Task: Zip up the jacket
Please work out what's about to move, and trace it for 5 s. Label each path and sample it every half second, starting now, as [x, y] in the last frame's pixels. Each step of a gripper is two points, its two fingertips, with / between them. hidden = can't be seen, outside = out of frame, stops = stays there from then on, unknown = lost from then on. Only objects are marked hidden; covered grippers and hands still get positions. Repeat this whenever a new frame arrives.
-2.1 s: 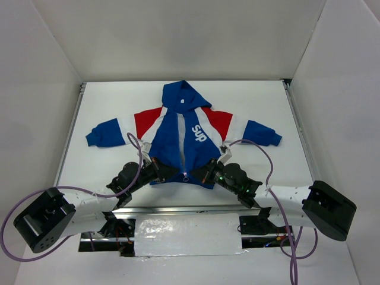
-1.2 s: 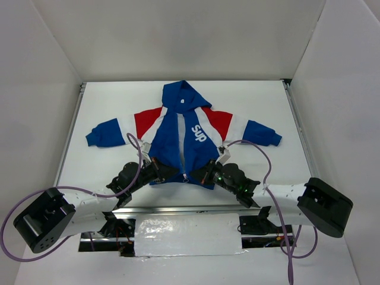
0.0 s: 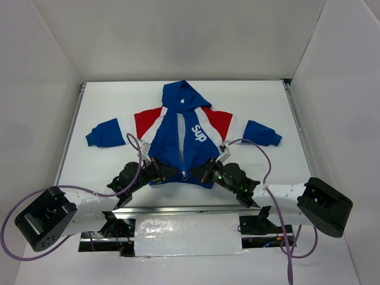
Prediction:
robot's left gripper: [178, 169]/[178, 169] [178, 169]/[178, 169] [177, 168]/[177, 168] [177, 168]/[177, 168] [178, 169]/[178, 169] [178, 169]/[178, 169] [180, 170]/[180, 170] [182, 173]/[182, 173] [183, 176]/[183, 176] [186, 179]/[186, 179] [186, 179]/[186, 179]

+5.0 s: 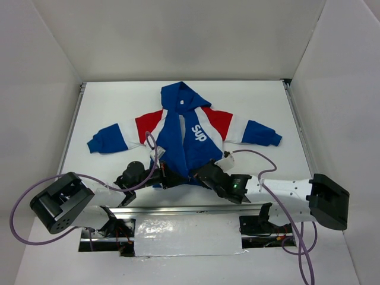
blue, red and white hooded jacket: [185, 137] [185, 139] [185, 141] [185, 141] [185, 141] [185, 141] [185, 141] [185, 142] stops
robot's left gripper: [186, 179]/[186, 179] [187, 182]/[187, 182] [186, 183]/[186, 183] [185, 184]/[187, 186] [185, 183]/[188, 185] [185, 183]/[188, 184] [186, 183]/[186, 183] stops
robot's right gripper: [192, 170]/[192, 170] [191, 174]/[191, 174] [191, 176]/[191, 176] [191, 179]/[191, 179] [191, 178]/[191, 178] [191, 178]/[191, 178] [191, 178]/[191, 178] [186, 180]/[188, 180] [186, 186]/[189, 185] [186, 187]/[187, 187] [188, 186]/[190, 185]

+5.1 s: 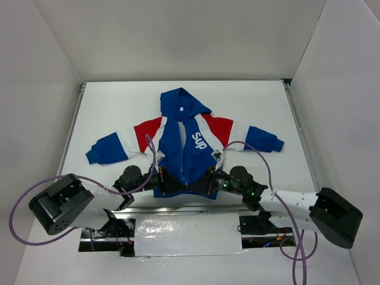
robot's right gripper: [188, 186]/[190, 185] [189, 185]/[190, 184] [189, 185]/[189, 185] [190, 185]/[190, 185] [189, 185]/[189, 185] [190, 184]/[190, 184] [189, 185]/[189, 185] [189, 185]/[189, 185] [190, 181]/[190, 181] [189, 178]/[189, 178] [191, 180]/[195, 176]

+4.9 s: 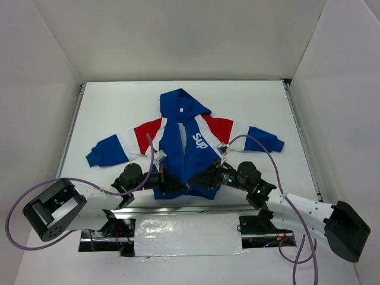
robot's right gripper: [189, 180]/[192, 177] [193, 191]/[196, 186] [190, 204]/[194, 200] [187, 198]/[191, 195] [183, 192]/[186, 189] [184, 191]/[186, 189] [185, 191]/[186, 190] [185, 193]/[186, 192] [186, 193]/[186, 192] [186, 192]/[186, 192] [186, 188]/[186, 188]

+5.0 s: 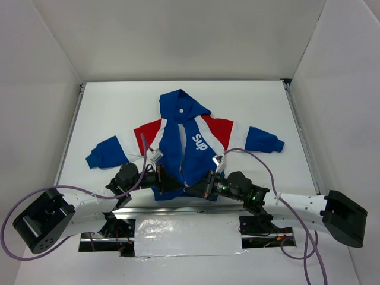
robot's left gripper: [184, 185]/[184, 185] [185, 185]/[185, 185] [189, 188]/[189, 188] [193, 189]/[193, 189] [193, 192]/[193, 192] [185, 193]/[186, 193] [175, 202]/[177, 203] [170, 192]/[174, 192] [171, 197]/[177, 195] [175, 190]/[183, 189] [176, 183]/[184, 184]
robot's right gripper: [186, 190]/[186, 190] [185, 183]/[185, 183] [189, 182]/[189, 182] [193, 180]/[193, 180] [194, 182]/[194, 182] [188, 185]/[188, 185] [182, 179]/[182, 179] [183, 183]/[183, 183] [184, 181]/[184, 181] stops

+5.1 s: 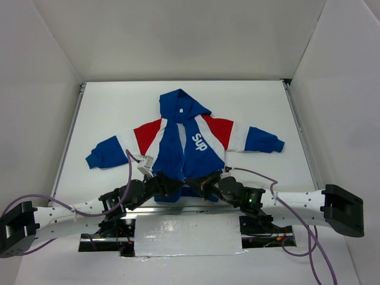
blue, red and white hooded jacket: [185, 147] [185, 147] [185, 147] [185, 148] [185, 148] [185, 150] [184, 147] [182, 138] stops
robot's left gripper: [176, 182]/[183, 182] [179, 182]/[183, 182] [179, 182]/[179, 182] [177, 191]/[177, 191] [178, 195]/[178, 195] [182, 199]/[182, 199] [177, 197]/[177, 197] [178, 185]/[178, 185] [168, 186]/[182, 185] [135, 161]/[154, 154] [94, 152]/[116, 141]
robot's right gripper: [185, 180]/[185, 180] [184, 181]/[184, 181] [183, 181]/[183, 181] [183, 184]/[183, 184] [183, 189]/[183, 189] [188, 161]/[188, 161] [184, 115]/[184, 115] [179, 85]/[179, 85] [181, 88]/[184, 97] [186, 70]/[200, 81] [234, 138]/[253, 141]

